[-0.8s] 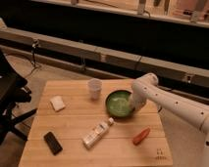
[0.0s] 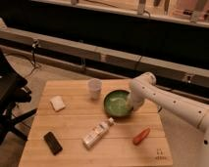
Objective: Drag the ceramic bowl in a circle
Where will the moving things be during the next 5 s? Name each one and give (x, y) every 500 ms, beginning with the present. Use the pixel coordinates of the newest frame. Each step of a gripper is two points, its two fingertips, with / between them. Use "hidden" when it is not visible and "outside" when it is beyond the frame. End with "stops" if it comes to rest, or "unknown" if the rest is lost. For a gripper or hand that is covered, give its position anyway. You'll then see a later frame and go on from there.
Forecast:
green ceramic bowl: (118, 104) (117, 104) (116, 109) (121, 115) (136, 115) (136, 105) (126, 107) (118, 111) (128, 113) (135, 109) (129, 109)
robot's right gripper: (132, 111)/(131, 111) (131, 111)/(130, 110) (131, 117)/(129, 116) (137, 123)/(135, 123) (151, 126)/(150, 125) (150, 114)/(148, 113) (137, 110)/(136, 110) (133, 119)/(131, 118) (140, 124)/(139, 123) (150, 120)/(149, 119) (141, 119)/(140, 118)

